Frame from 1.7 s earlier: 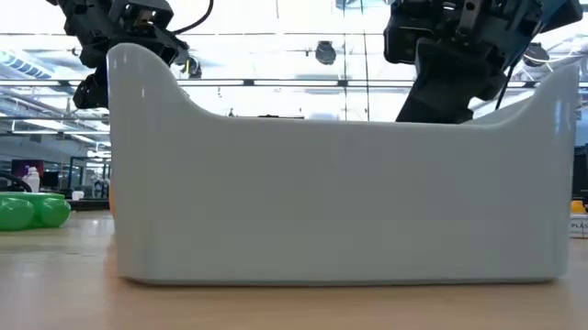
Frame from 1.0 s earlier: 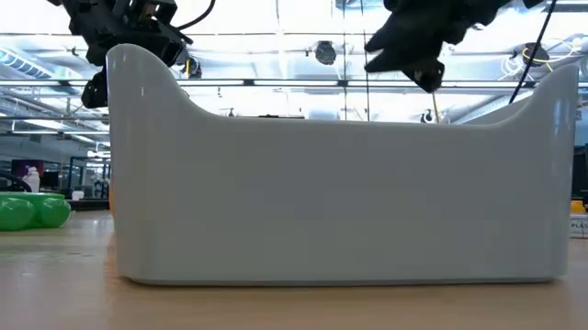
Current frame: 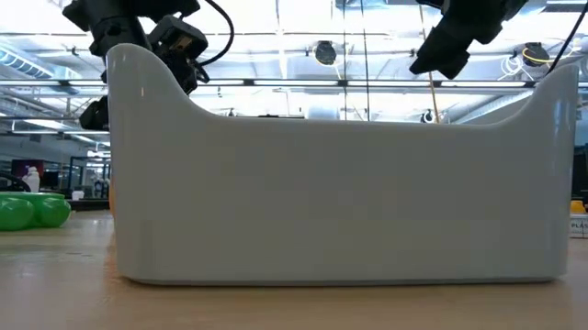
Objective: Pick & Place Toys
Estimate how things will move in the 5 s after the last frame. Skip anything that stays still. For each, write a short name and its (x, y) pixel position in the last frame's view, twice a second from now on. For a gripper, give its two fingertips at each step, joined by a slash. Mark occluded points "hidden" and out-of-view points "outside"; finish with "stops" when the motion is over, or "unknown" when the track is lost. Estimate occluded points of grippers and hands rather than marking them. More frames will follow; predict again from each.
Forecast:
orange foam die: (152, 194) (152, 194) hidden hidden hidden hidden hidden (145, 172) (178, 110) (210, 49) (239, 10)
robot's left gripper: (163, 157)/(189, 134) (154, 162)/(190, 126) (147, 175)/(185, 145) (169, 199)/(209, 163) (161, 213)/(196, 184) (166, 201)/(188, 179) (151, 171)/(166, 158) (147, 163)/(160, 151) (152, 123)/(164, 107) (195, 36)/(203, 14) (235, 2)/outside
robot's right gripper: (419, 59)/(413, 72) (423, 69)/(417, 80) (422, 67)/(416, 82) (417, 61)/(412, 77) (417, 62)/(412, 77) (417, 63)/(412, 77) (414, 65)/(409, 78) (414, 65)/(409, 78) (410, 65)/(405, 78) (396, 61)/(393, 74) (397, 64)/(393, 76)

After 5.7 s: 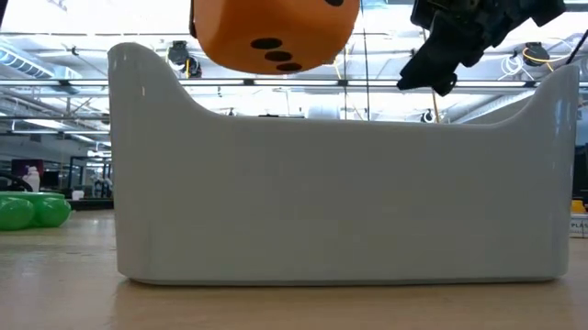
orange foam die: (274, 3) (262, 39) (258, 73) (253, 84) (257, 105) (263, 132) (269, 159) (267, 166) stops
robot's left gripper: (263, 4)/outside (257, 56)/(261, 18) (259, 83)/(260, 50) (259, 83)/(257, 49) (261, 106)/(260, 71) (260, 108)/(258, 73) (262, 118)/(259, 68) (255, 92)/(261, 34) (245, 49)/(252, 11) (207, 82)/(218, 76) (200, 150)/(215, 144)
robot's right gripper: (401, 77)/(398, 87) (406, 77)/(405, 85) (416, 107)/(416, 114) (420, 115)/(419, 121) (418, 112)/(417, 119) (417, 112)/(417, 119) (417, 112)/(417, 119) (417, 112)/(417, 118) (412, 105)/(412, 113) (409, 90)/(409, 100) (407, 88)/(407, 99)

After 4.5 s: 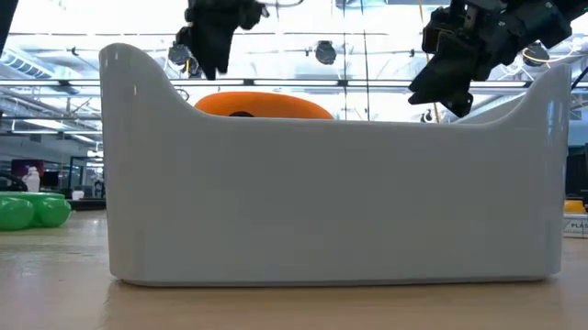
blue toy block: hidden hidden hidden hidden hidden hidden hidden hidden (228, 58) (269, 31) (290, 30)
robot's left gripper: (207, 82)/(218, 76) (200, 150)/(215, 144) (138, 176)/(160, 167) (122, 203)/(142, 195) (142, 199)/(161, 188) (150, 211)/(170, 199) (163, 206)/(170, 202) (184, 166)/(186, 164) (234, 43)/(234, 42) (289, 24)/(289, 22) (301, 21)/(301, 20)
robot's right gripper: (409, 90)/(409, 100) (407, 88)/(407, 99) (385, 69)/(386, 79) (378, 69)/(380, 79) (370, 80)/(373, 89) (368, 85)/(371, 94) (368, 85)/(371, 94) (367, 82)/(370, 91) (324, 22)/(323, 36) (284, 25)/(281, 52) (286, 10)/(281, 43)

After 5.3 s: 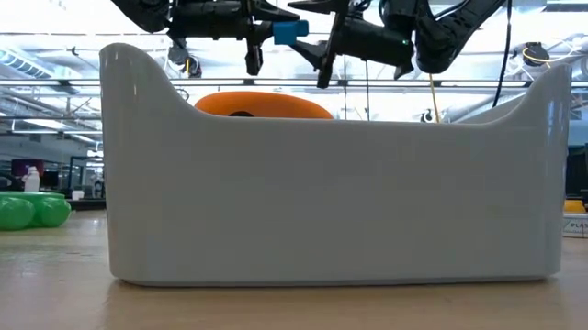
blue toy block: (289, 30) (290, 31) (290, 31) (290, 30) (290, 30) (295, 31) (302, 35) (300, 49) (303, 81) hidden hidden
robot's left gripper: (300, 20)/(300, 18) (301, 19)/(301, 18) (301, 21)/(301, 18) (301, 21)/(301, 17) (301, 22)/(301, 10) (298, 31)/(296, 3) (288, 31)/(285, 8) (265, 21)/(262, 1) (255, 10)/outside (255, 11)/outside (255, 15)/outside
robot's right gripper: (290, 4)/(284, 36) (289, 8)/(283, 40) (287, 15)/(283, 43) (285, 25)/(283, 42) (286, 25)/(284, 41) (288, 24)/(287, 40) (297, 27)/(295, 43) (295, 45)/(296, 59) (306, 79)/(309, 87) (310, 130)/(314, 135) (319, 163)/(321, 166)

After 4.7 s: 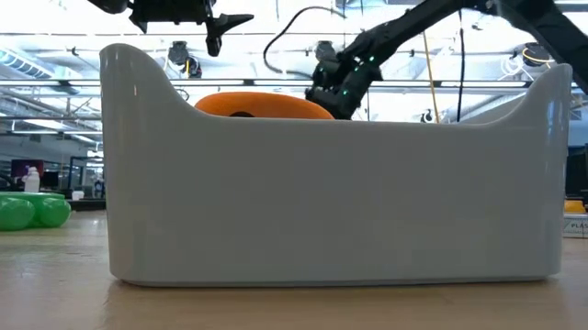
robot's left gripper: (255, 14)/outside (255, 15)/outside (255, 21)/outside (256, 20)/outside (258, 21)/outside (256, 23)/(255, 2) (220, 98)/(228, 82) (197, 133)/(211, 126) (191, 167)/(207, 166) (194, 185)/(210, 184) (195, 196)/(211, 197)
robot's right gripper: (314, 148)/(317, 152) (319, 165)/(320, 168) (338, 185)/(337, 188) (339, 186)/(337, 188) (338, 186)/(335, 188) (332, 160)/(330, 163) (307, 113)/(310, 122) (263, 73)/(266, 87) (262, 44)/(265, 60) (311, 51)/(315, 67) (321, 54)/(325, 70)

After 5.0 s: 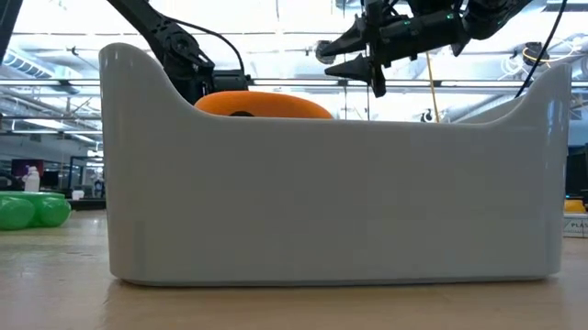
yellow toy block: hidden hidden hidden hidden hidden hidden (277, 36) (295, 26) (303, 25) stops
robot's left gripper: (195, 196)/(211, 197) (194, 197)/(210, 198) (192, 206)/(208, 207) (193, 206)/(207, 208) (200, 189)/(212, 188) (258, 63)/(263, 51) (284, 30)/(286, 15) (303, 25)/(304, 9) (308, 24)/(309, 6) (308, 23)/(309, 5) (304, 29)/outside
robot's right gripper: (321, 54)/(325, 70) (320, 53)/(324, 70) (320, 53)/(324, 69) (320, 53)/(324, 69) (319, 48)/(323, 65) (316, 19)/(317, 40) (303, 17)/(301, 49) (302, 7)/(298, 39) (301, 11)/(298, 36) (301, 14)/(298, 31) (302, 13)/(299, 30)

